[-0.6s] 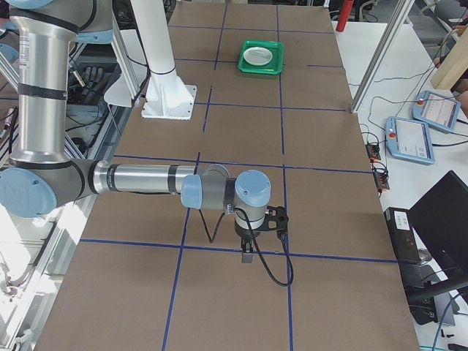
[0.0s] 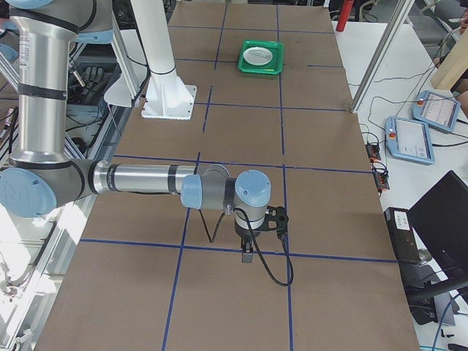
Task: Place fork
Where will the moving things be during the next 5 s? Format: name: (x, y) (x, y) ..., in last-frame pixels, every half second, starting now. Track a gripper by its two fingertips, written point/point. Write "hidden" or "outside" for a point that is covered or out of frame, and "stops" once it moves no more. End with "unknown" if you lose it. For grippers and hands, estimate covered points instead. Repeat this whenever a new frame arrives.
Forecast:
right gripper: outside outside outside (258, 37)/(258, 35) (259, 47)/(259, 45) (260, 56)/(260, 53) (260, 57)/(260, 55) (260, 56)/(260, 54) (259, 55)/(259, 53) (258, 54)/(258, 53) (260, 51)/(260, 49)

